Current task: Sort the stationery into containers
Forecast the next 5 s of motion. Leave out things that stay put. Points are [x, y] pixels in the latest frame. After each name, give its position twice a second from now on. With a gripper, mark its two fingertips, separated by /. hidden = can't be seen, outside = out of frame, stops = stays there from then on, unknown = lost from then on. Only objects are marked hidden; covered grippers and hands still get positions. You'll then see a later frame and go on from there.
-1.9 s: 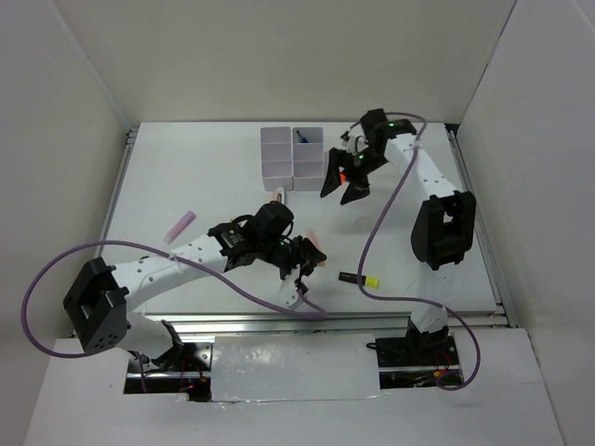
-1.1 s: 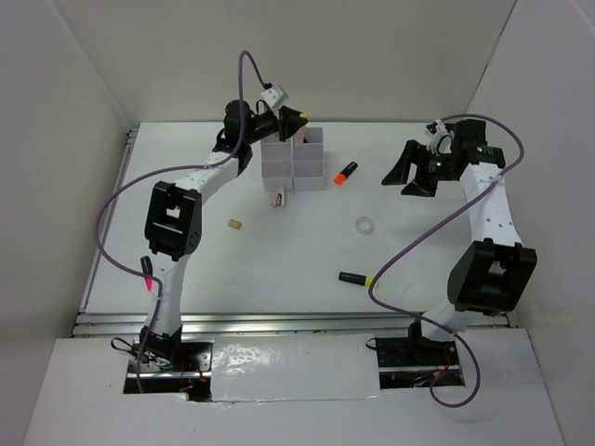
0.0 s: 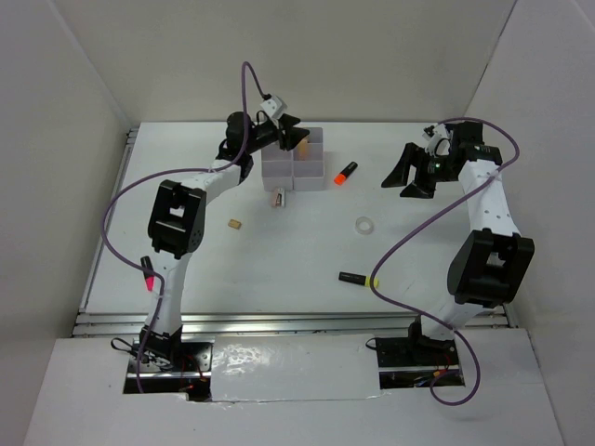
pastel purple highlighter: hidden [179, 227] [179, 227] [179, 227] [179, 227] [193, 206] [220, 163] [296, 141] [314, 133] [311, 140] [302, 155]
robot's left gripper: [299, 121]/[309, 131] [206, 94]/[218, 102] [174, 199]/[188, 204] [186, 197]/[202, 207] [181, 207]/[196, 216] [185, 217]/[190, 220] [224, 146]/[230, 150] [303, 114]/[308, 119] [316, 118]/[321, 123] [312, 126]/[317, 131] [295, 131]/[304, 138]
robot's right gripper: [383, 185]/[400, 194] [379, 192]/[398, 197] [363, 207]/[385, 204] [365, 213]/[388, 208] [366, 215]/[387, 211] [366, 215]/[387, 211] [367, 214]/[389, 210] [378, 208]/[400, 208] stops

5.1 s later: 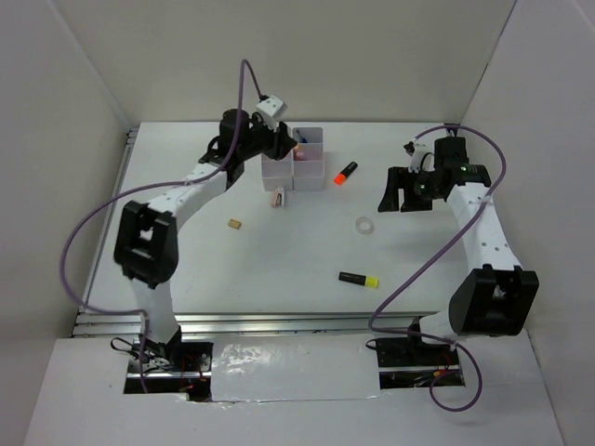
small pink stapler: [278, 198] [278, 198] [278, 198] [278, 198] [280, 199] [283, 201] [311, 222] [332, 256] stops
robot's left gripper: [287, 135]/[296, 141] [259, 172]/[268, 173] [265, 195]/[275, 196] [267, 198]/[278, 200] [272, 197]/[277, 197] [273, 199]/[277, 200] [303, 207]/[306, 210] [311, 215]/[313, 218] [297, 234]/[305, 243] [316, 251]/[320, 255] [326, 252]/[330, 256]
robot's right gripper: [379, 209]/[400, 209] [378, 212]/[399, 212] [378, 214]/[399, 214] [378, 214]/[398, 214] [378, 214]/[398, 214] [369, 218]/[387, 218] [350, 215]/[358, 225] [335, 222]/[345, 229] [351, 235]/[366, 230] [371, 229]/[386, 229] [379, 228]/[394, 229]

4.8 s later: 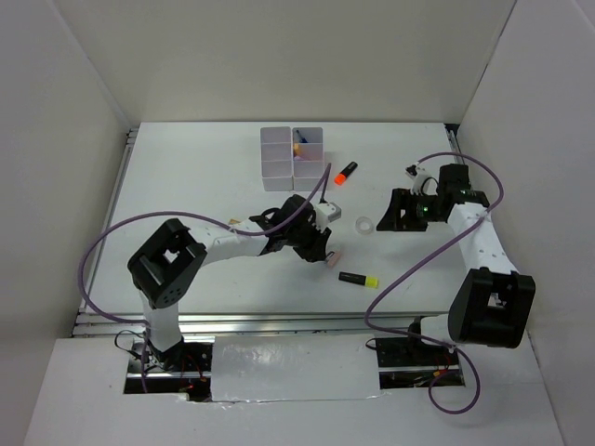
small pink stapler: [332, 256] [332, 256] [332, 258] [329, 261] [327, 244] hidden hidden hidden hidden hidden hidden
robot's left gripper: [321, 253]/[326, 258] [330, 250]/[333, 253] [328, 249]/[331, 252] [327, 251]/[328, 252] [321, 236]/[322, 236] [321, 256]/[322, 256] [322, 258]/[323, 258] [317, 259]/[322, 257] [234, 190]/[250, 184] [204, 192]/[223, 198] [202, 195]/[221, 202]
robot's right gripper: [378, 227]/[393, 228] [380, 228]/[395, 229] [381, 229]/[396, 229] [381, 229]/[396, 229] [362, 238]/[375, 217] [326, 273]/[321, 246] [326, 278]/[319, 258] [323, 266]/[320, 258] [324, 228]/[322, 220] [303, 180]/[302, 173] [299, 175]/[298, 168]

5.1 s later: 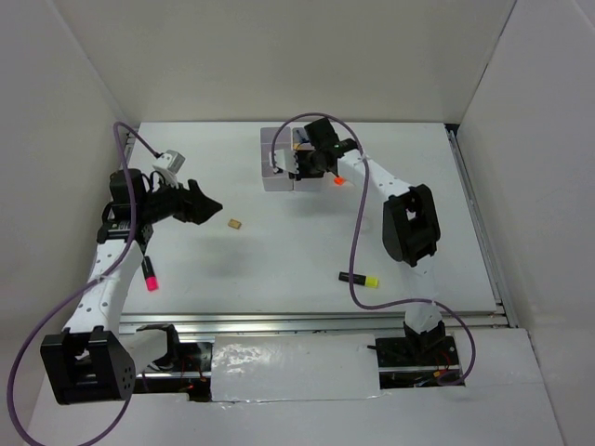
black highlighter with yellow cap: [358, 280] [358, 280] [358, 280] [358, 280] [358, 280] [358, 280] [358, 281] [344, 270] [327, 257] hidden hidden
robot's left gripper: [203, 197]/[221, 204] [203, 199]/[222, 206] [200, 195]/[220, 201] [202, 193]/[226, 200] [209, 200]/[234, 207] [212, 200]/[237, 209] [213, 200]/[237, 209] [237, 196]/[255, 221] [313, 272]/[300, 295] [327, 268]/[313, 287] [331, 272]/[326, 278]
robot's right gripper: [304, 174]/[303, 167] [307, 173]/[307, 164] [307, 172]/[308, 160] [350, 263]/[357, 246] [347, 296]/[355, 279] [347, 286]/[357, 267] [346, 287]/[354, 270] [331, 274]/[335, 268] [317, 254]/[323, 253] [315, 255]/[322, 256] [312, 255]/[319, 256]

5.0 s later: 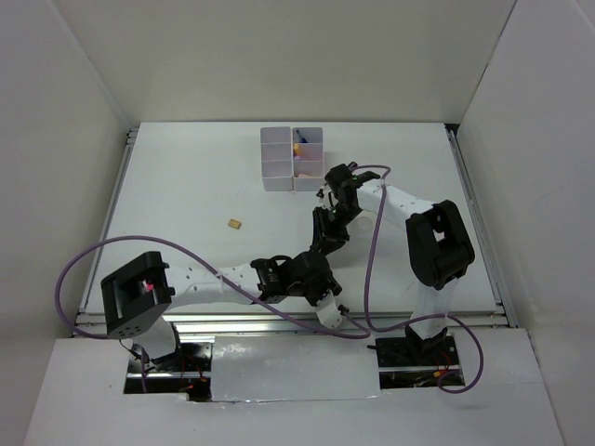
black highlighter with yellow cap: hidden hidden [285, 156] [281, 138] [277, 119] [272, 132] [269, 143] stops
robot's left gripper: [331, 272]/[326, 278] [327, 275]/[324, 280] [294, 151]/[297, 157] [272, 99]/[276, 102] [276, 104]/[280, 107] [273, 114]/[278, 118] [266, 117]/[279, 126] [254, 90]/[274, 104] [245, 99]/[265, 111] [238, 98]/[259, 110] [233, 98]/[254, 111]
robot's right gripper: [312, 255]/[319, 256] [314, 228]/[336, 237] [371, 158]/[393, 165] [374, 179]/[397, 179] [374, 178]/[398, 174] [358, 171]/[384, 171] [344, 152]/[367, 160] [341, 165]/[360, 173] [339, 171]/[357, 178] [342, 177]/[353, 181] [349, 183]/[357, 185]

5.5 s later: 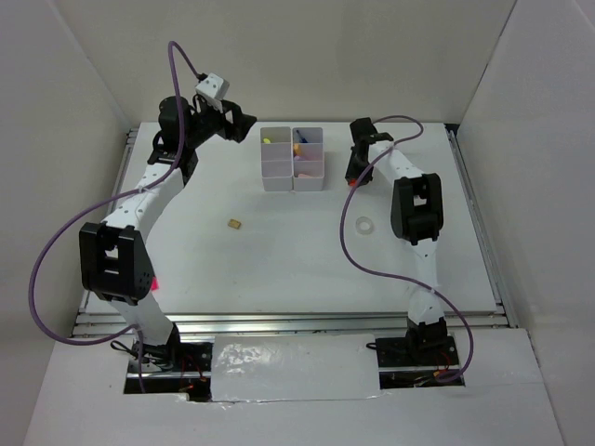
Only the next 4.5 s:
black highlighter with orange cap: [354, 173] [346, 192] [333, 213] [314, 236] [311, 240] [310, 242] [309, 240] [271, 161] [269, 110] [279, 112]
robot's left gripper: [235, 104]/[255, 117] [240, 116]/[256, 134] [273, 204]/[272, 232] [305, 244]/[296, 263] [313, 237]/[305, 253] [314, 241]/[311, 247] [311, 241]/[309, 247] [268, 132]/[272, 137] [272, 108]/[275, 112] [281, 110]/[284, 113]
robot's right gripper: [351, 184]/[357, 186] [350, 206]/[357, 207] [338, 238]/[344, 239] [321, 249]/[326, 249] [317, 252]/[322, 253] [316, 253]/[321, 254] [326, 234]/[337, 239] [371, 203]/[385, 209] stops

